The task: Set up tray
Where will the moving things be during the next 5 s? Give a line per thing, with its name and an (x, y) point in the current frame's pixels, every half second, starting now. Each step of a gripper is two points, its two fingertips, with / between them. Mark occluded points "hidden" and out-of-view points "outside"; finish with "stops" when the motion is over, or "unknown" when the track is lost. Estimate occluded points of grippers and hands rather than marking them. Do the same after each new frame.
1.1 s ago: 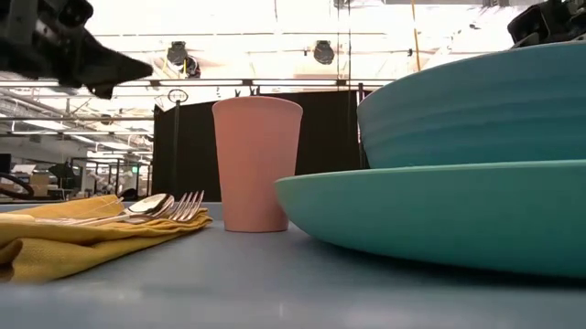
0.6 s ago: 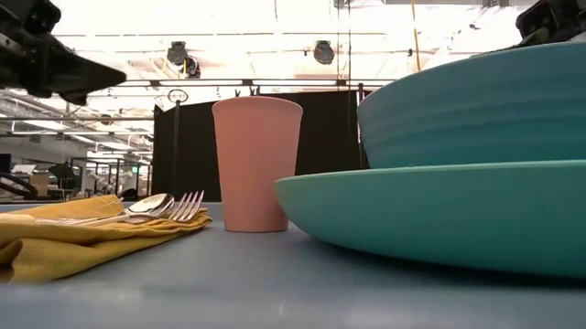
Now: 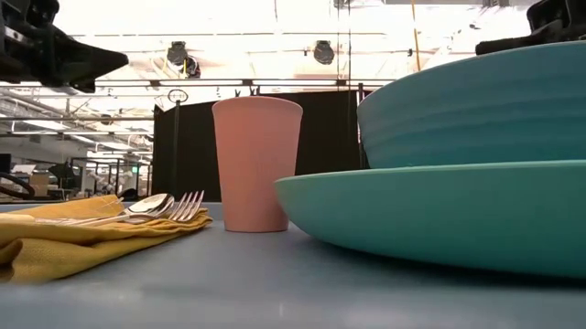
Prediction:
robot's left gripper: (127, 56)/(127, 56) (131, 69)/(131, 69) (126, 77)/(126, 77) (132, 96)/(132, 96) (134, 95)/(132, 94) (135, 89)/(133, 87) stops
robot's right gripper: (480, 70)/(480, 70) (476, 80)/(476, 80) (476, 98)/(476, 98) (475, 100)/(475, 100) (475, 97)/(475, 97) stops

